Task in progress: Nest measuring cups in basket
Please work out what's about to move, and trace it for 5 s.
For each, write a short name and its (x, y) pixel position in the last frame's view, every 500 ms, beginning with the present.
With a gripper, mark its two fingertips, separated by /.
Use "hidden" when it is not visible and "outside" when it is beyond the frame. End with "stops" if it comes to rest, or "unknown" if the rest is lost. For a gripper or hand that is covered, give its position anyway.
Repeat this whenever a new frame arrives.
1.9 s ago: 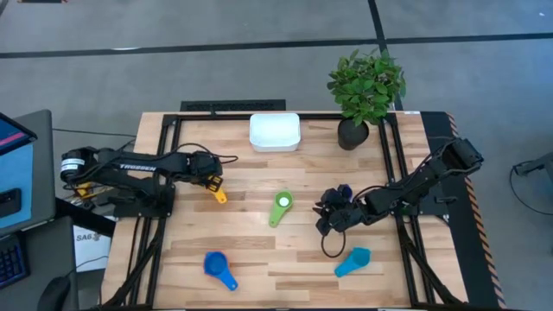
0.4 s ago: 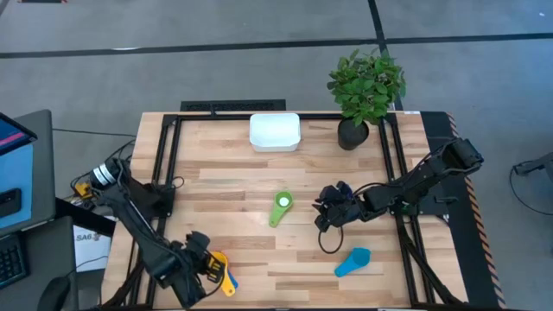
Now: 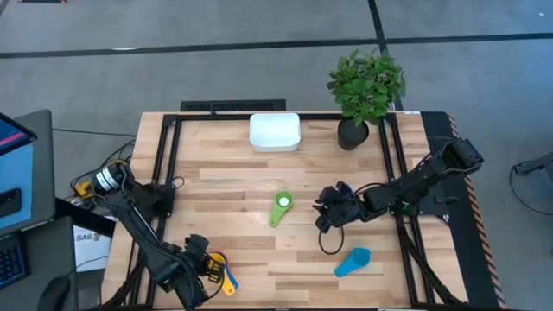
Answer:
robot's left gripper: (207, 261)/(207, 261) (203, 260)/(209, 263) (214, 289)/(215, 295) (225, 296)/(225, 296) (230, 295)/(230, 295) (246, 257)/(246, 257) (275, 237)/(275, 238) (285, 195)/(287, 204) (285, 184)/(287, 194) (284, 186)/(284, 187) (266, 189)/(266, 190)
robot's right gripper: (312, 206)/(315, 202) (313, 208)/(315, 203) (313, 209)/(315, 205) (314, 213)/(316, 208) (314, 214)/(316, 209) (325, 220)/(327, 215) (340, 237)/(343, 232) (342, 239)/(344, 235) (340, 235)/(343, 231) (339, 232)/(342, 229) (332, 225)/(335, 221)

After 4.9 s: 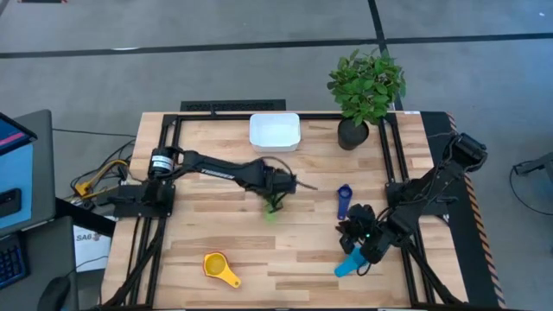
green measuring cup: (273, 203) hidden (230, 261) (221, 277) (222, 275) (219, 270) (217, 271) (216, 270) (218, 270) stops
robot's left gripper: (270, 187)/(271, 188) (249, 205)/(250, 205) (222, 245)/(223, 245) (209, 265)/(210, 265) (207, 259)/(208, 259) (205, 255)/(206, 255) (196, 271)/(200, 276) (210, 293)/(210, 294) (230, 286)/(230, 286) (236, 287)/(236, 287) (260, 243)/(260, 243)
robot's right gripper: (335, 226)/(338, 222) (323, 218)/(325, 214) (318, 211)/(321, 207) (319, 212)/(321, 208) (319, 213)/(321, 209) (319, 214)/(321, 210) (319, 215)/(321, 210) (319, 215)/(321, 211) (319, 215)/(321, 211) (319, 215)/(321, 211) (342, 222)/(344, 218)

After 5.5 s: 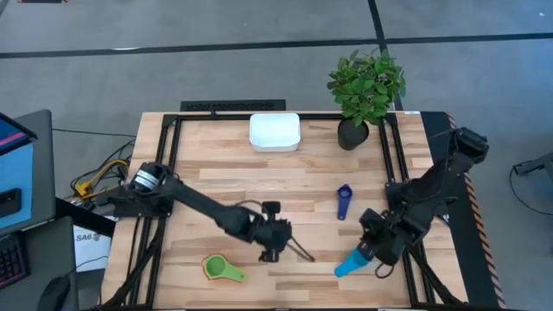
turquoise measuring cup: (354, 261) (354, 261) (354, 261) (342, 267) (320, 253) (292, 222) (289, 216) (286, 210) stops
robot's left gripper: (285, 231)/(285, 231) (283, 216)/(283, 217) (271, 196)/(272, 198) (253, 184)/(254, 187) (241, 193)/(242, 196) (261, 198)/(262, 201) (278, 192)/(280, 201) (280, 186)/(282, 194) (285, 184)/(288, 192) (281, 189)/(281, 190) (281, 188)/(282, 195)
robot's right gripper: (361, 239)/(363, 236) (370, 254)/(375, 250) (363, 260)/(373, 254) (348, 257)/(349, 256) (319, 242)/(319, 240) (293, 203)/(293, 201) (289, 200)/(289, 199) (287, 195)/(288, 193) stops

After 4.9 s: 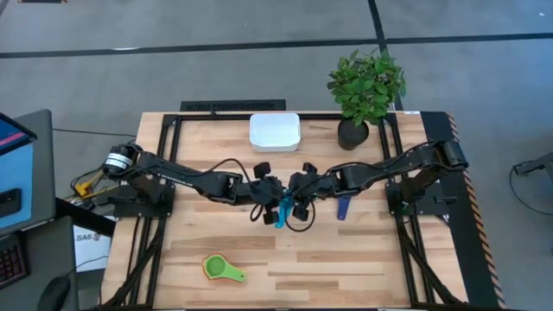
turquoise measuring cup: (284, 206) (284, 203) (285, 204) (268, 202) (247, 234) (227, 267) (221, 275) (219, 277) stops
robot's left gripper: (281, 189)/(282, 195) (281, 189)/(281, 192) (279, 186)/(279, 187) (266, 186)/(266, 186) (231, 221)/(231, 222) (214, 255)/(214, 255) (212, 262)/(212, 262) (213, 258)/(215, 258) (205, 255)/(214, 259) (198, 266)/(203, 270) (190, 297)/(192, 300)
robot's right gripper: (286, 195)/(287, 193) (286, 192)/(286, 191) (286, 193)/(287, 188) (291, 202)/(292, 188) (296, 198)/(298, 186) (298, 199)/(300, 187) (298, 199)/(301, 187) (298, 199)/(301, 187) (298, 199)/(301, 187) (299, 202)/(301, 189) (300, 207)/(301, 194)

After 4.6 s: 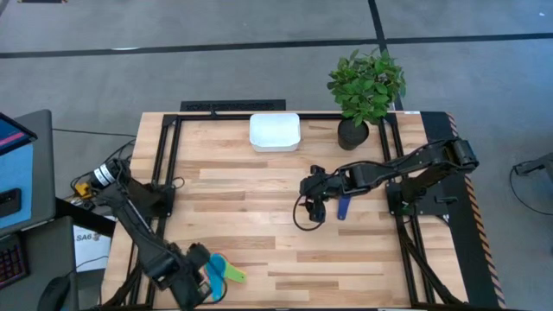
navy blue measuring cup: (344, 200) (344, 200) (344, 200) (344, 200) (344, 200) (344, 200) (344, 201) (343, 203) (335, 210) (322, 222) (313, 231)
robot's left gripper: (192, 275)/(197, 280) (192, 301)/(194, 303) (217, 291)/(218, 291) (233, 287)/(233, 287) (235, 286)/(235, 286) (240, 259)/(240, 259) (241, 232)/(241, 232) (266, 210)/(266, 210) (271, 206)/(271, 207) (296, 205)/(298, 210) (301, 209)/(302, 218)
robot's right gripper: (300, 205)/(300, 192) (300, 207)/(301, 194) (300, 207)/(301, 194) (301, 207)/(302, 194) (308, 206)/(308, 194) (339, 192)/(344, 181) (350, 190)/(359, 183) (348, 191)/(354, 187) (337, 199)/(339, 198) (321, 206)/(322, 205) (308, 220)/(309, 218)

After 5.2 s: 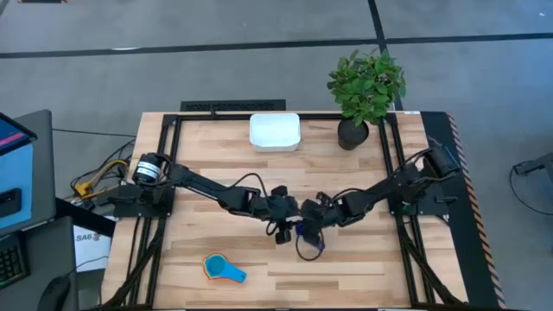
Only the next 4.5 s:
green measuring cup: (221, 269) (221, 269) (221, 269) (221, 269) (220, 270) (218, 271) (217, 272) (214, 273) (212, 272) (210, 272)
turquoise measuring cup: (223, 269) (223, 269) (223, 269) (223, 269) (221, 270) (219, 272) (216, 274) (214, 274) (211, 272) (209, 271)
navy blue measuring cup: (309, 234) (307, 233) (307, 233) (303, 229) (285, 236) (260, 249) (235, 263) (225, 268) stops
robot's left gripper: (299, 214)/(300, 223) (297, 212)/(298, 220) (306, 215)/(307, 223) (300, 216)/(301, 218) (261, 235)/(261, 235) (223, 252)/(223, 252) (216, 257)/(217, 257) (217, 259)/(217, 260) (220, 255)/(220, 255) (221, 251)/(221, 255)
robot's right gripper: (303, 223)/(304, 220) (307, 223)/(309, 214) (322, 225)/(324, 217) (323, 222)/(326, 214) (321, 214)/(324, 208) (318, 215)/(320, 209) (317, 216)/(320, 209) (315, 214)/(318, 208) (316, 217)/(319, 210) (317, 220)/(319, 213)

